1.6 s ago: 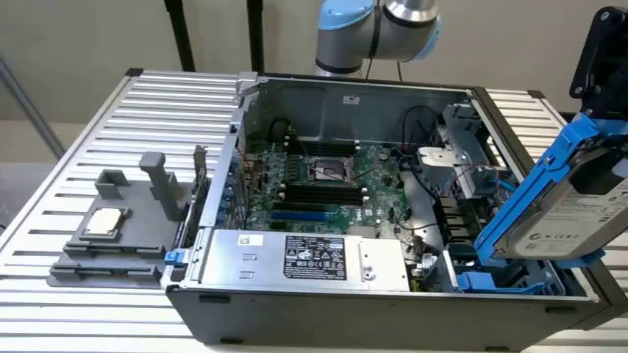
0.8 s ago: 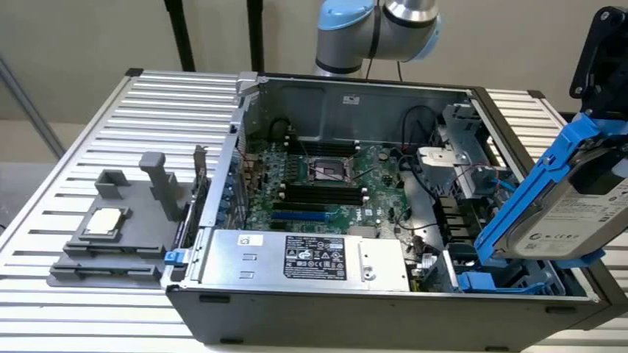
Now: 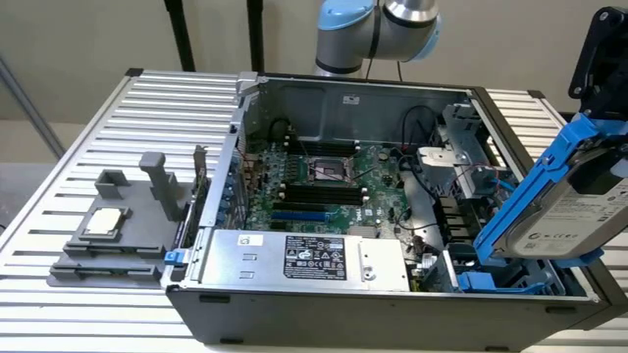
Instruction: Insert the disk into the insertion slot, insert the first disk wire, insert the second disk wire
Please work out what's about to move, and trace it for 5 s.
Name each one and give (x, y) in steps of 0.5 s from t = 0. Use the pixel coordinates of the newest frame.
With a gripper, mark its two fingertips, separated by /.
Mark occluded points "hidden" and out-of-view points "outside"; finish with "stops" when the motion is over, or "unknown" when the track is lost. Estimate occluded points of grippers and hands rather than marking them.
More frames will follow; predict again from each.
hard disk in blue caddy: (577, 196) (571, 197) (565, 198) (560, 200) (555, 203) (550, 206) (546, 208) (543, 210) stops
gripper: (568, 165)/(586, 187) (563, 163)/(579, 185) (556, 167)/(572, 189) (550, 174)/(565, 195) (545, 177)/(559, 199) (539, 182)/(553, 204) (535, 186)/(548, 208) (535, 185)/(547, 207) (535, 186)/(547, 208) (537, 190)/(549, 211) (536, 192)/(549, 214)

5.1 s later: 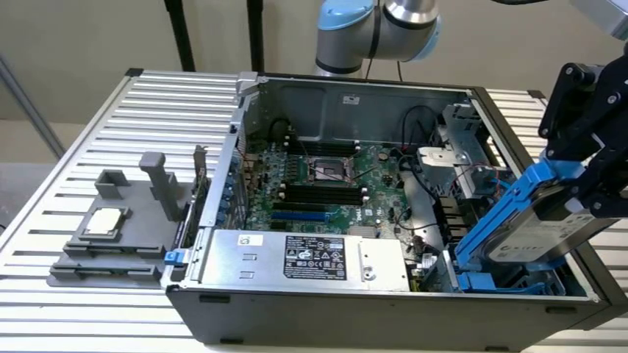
hard disk in blue caddy: (543, 215) (540, 217) (537, 219) (534, 221) (531, 222) (529, 223) (526, 224) (522, 224) (520, 225) (510, 235) (479, 275)
gripper: (536, 192)/(549, 214) (534, 195)/(547, 216) (532, 197)/(544, 219) (530, 200)/(541, 222) (528, 202)/(539, 224) (525, 204)/(537, 225) (523, 204)/(533, 225) (519, 203)/(530, 224) (515, 204)/(525, 224) stops

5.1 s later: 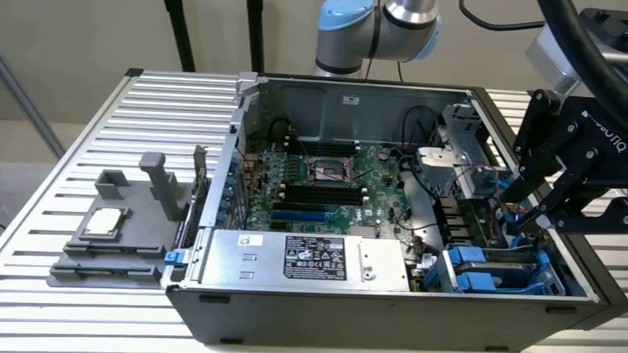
gripper: (512, 201)/(525, 228) (517, 201)/(530, 228) (519, 202)/(531, 227) (520, 205)/(529, 223) (520, 205)/(529, 223) (520, 205)/(529, 223) (520, 205)/(529, 223) (528, 204)/(537, 221) (530, 205)/(538, 222) (535, 208)/(544, 225) (531, 214)/(540, 230)

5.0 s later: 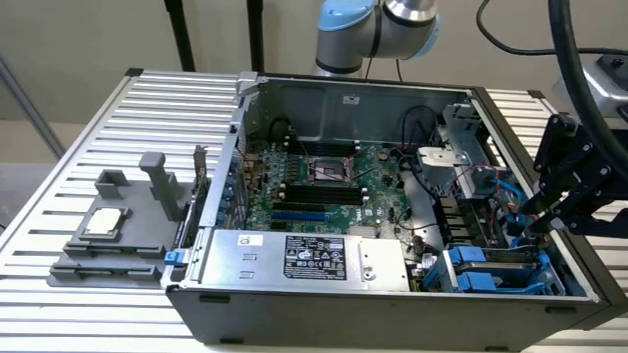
gripper: (531, 214)/(540, 230) (527, 218)/(535, 235) (520, 220)/(528, 236) (514, 215)/(525, 237) (515, 216)/(528, 243) (520, 227)/(534, 255) (528, 230)/(543, 259) (532, 234)/(546, 263) (531, 236)/(546, 265) (530, 236)/(545, 264) (533, 239)/(544, 260)

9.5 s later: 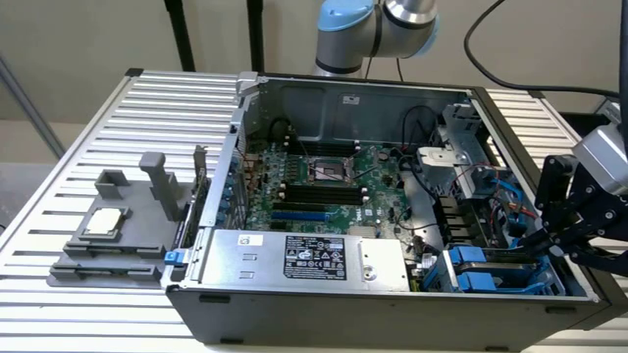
gripper: (534, 248)/(537, 253) (533, 248)/(537, 253) (528, 248)/(531, 252) (515, 246)/(518, 251) (502, 244)/(505, 249) (502, 244)/(505, 248) (503, 243)/(505, 248) (504, 242)/(506, 247) (506, 243)/(508, 248) stops

